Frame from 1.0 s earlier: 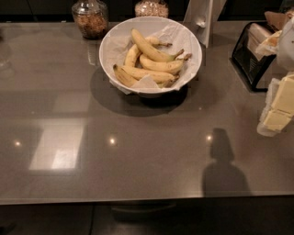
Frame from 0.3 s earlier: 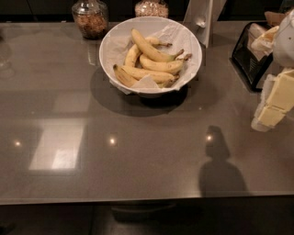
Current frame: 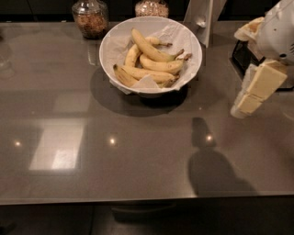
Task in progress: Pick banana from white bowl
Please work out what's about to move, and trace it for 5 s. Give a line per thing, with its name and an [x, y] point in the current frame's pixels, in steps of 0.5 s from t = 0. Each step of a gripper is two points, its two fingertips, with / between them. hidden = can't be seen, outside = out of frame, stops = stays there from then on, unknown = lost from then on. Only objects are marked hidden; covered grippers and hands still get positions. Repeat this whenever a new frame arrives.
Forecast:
robot gripper: [237, 114]/[236, 35] [211, 97]/[216, 24] [206, 95]/[213, 22] [178, 82]/[189, 15] [160, 70]/[173, 16] [147, 59]/[161, 21] [134, 48]/[149, 27] [131, 49]/[148, 29] [131, 51]/[148, 33] [137, 51]/[151, 36] [140, 54]/[152, 38]

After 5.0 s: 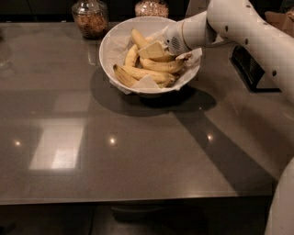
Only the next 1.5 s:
yellow banana: [153, 50] [153, 50] [154, 49] [149, 41]
robot gripper: [140, 54]/[152, 38] [143, 56]/[153, 42] [146, 56]/[154, 45] [141, 46]/[150, 36]

